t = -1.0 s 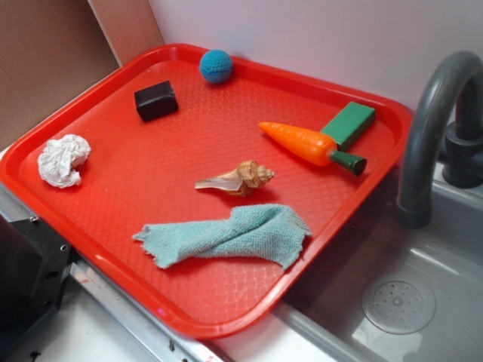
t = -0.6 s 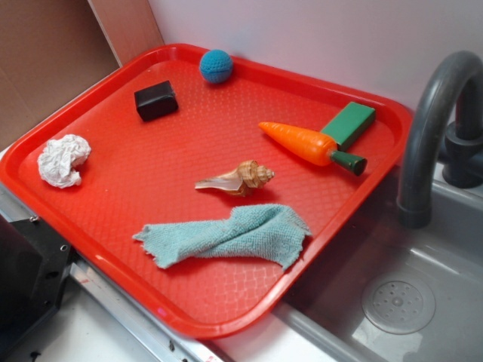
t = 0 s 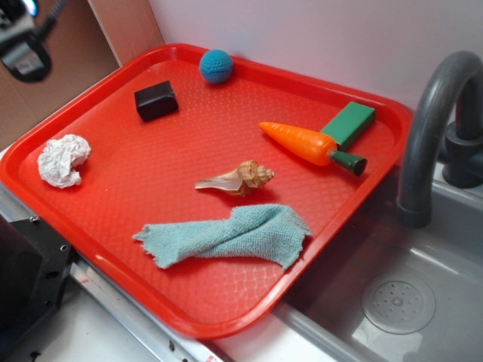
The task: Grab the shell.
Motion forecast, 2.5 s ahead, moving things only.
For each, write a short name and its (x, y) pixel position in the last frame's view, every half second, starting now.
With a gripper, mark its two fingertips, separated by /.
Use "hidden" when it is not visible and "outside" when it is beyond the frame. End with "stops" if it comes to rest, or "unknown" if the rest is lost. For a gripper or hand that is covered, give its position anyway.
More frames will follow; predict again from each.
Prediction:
tan spiral seashell: (236, 178) (236, 178) (236, 178) (239, 176) (243, 172) (247, 168)
robot's right gripper: (42, 24)/(50, 68) (152, 72)/(148, 123) (213, 113)/(216, 162) (236, 155)/(240, 204) (247, 172)/(252, 215) (265, 174)/(266, 207)

